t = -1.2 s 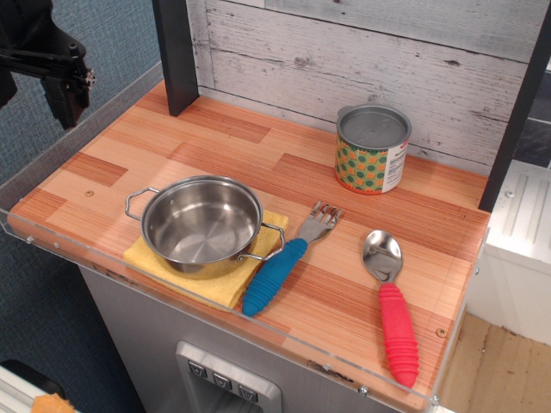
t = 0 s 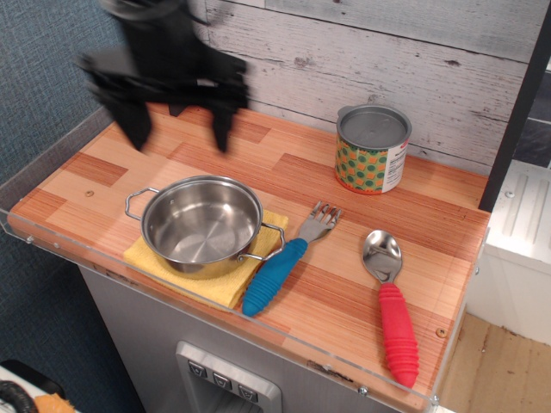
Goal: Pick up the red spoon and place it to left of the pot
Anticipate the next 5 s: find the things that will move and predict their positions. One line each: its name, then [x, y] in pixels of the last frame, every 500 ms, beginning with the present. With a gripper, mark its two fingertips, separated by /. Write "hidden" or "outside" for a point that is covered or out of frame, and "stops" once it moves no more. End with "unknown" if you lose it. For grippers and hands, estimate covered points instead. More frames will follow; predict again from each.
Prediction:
red-handled spoon: [392, 307] [392, 307] [392, 307] [392, 307] [393, 307] [398, 301] [346, 257] [267, 197] [178, 163] [128, 154] [114, 159]
black robot gripper: [139, 151]/[223, 152] [269, 216]/[353, 213] [347, 272]/[428, 273] [363, 295]/[439, 298] [373, 310]/[443, 313] [378, 306]/[416, 308] [328, 259]/[364, 263] [252, 197]/[285, 207] [170, 167]/[195, 176] [121, 156]/[144, 167] [104, 162]/[126, 174]

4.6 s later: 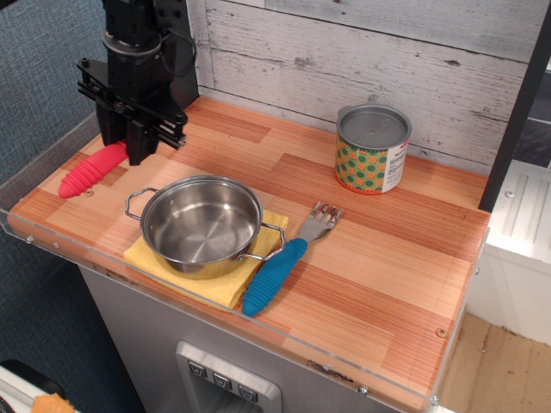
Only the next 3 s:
red-handled spoon: [118, 152] [116, 161] [124, 170] [126, 182] [135, 194] stops
black robot gripper: [111, 154]/[134, 165] [106, 164]/[127, 175] [114, 173]/[135, 183] [116, 183]/[138, 193] [118, 188]/[146, 199] [105, 175]/[149, 191] [97, 168]/[150, 187]

